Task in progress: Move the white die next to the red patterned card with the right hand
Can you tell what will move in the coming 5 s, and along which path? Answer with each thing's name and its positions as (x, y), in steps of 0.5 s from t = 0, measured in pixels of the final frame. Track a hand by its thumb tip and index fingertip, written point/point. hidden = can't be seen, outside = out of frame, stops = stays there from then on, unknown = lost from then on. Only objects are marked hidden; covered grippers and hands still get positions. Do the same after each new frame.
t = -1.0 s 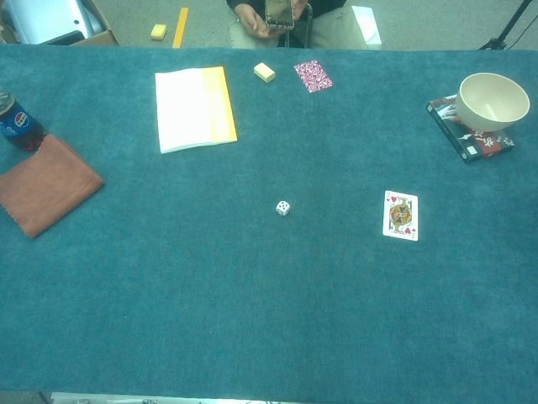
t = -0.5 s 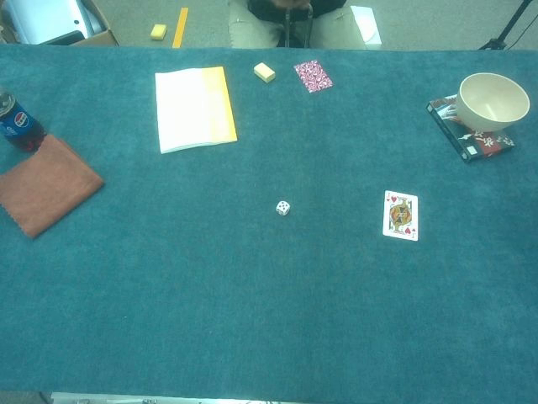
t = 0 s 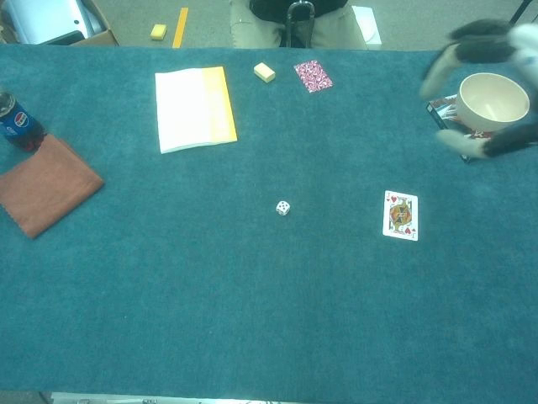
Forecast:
white die: (283, 208) (283, 208) (283, 208) (283, 208) (283, 208) (283, 208) (284, 206) (305, 166) (272, 153) (298, 109) (300, 110)
right robot hand: (439, 135)/(424, 95) (339, 159)/(326, 127) (284, 194)/(270, 169) (286, 206)/(274, 185) (290, 216)/(279, 197) (286, 217)/(279, 201) (285, 214)/(279, 200) (304, 173)/(303, 159) (288, 101)/(267, 23) (326, 116)/(305, 44) (432, 134)/(418, 67)

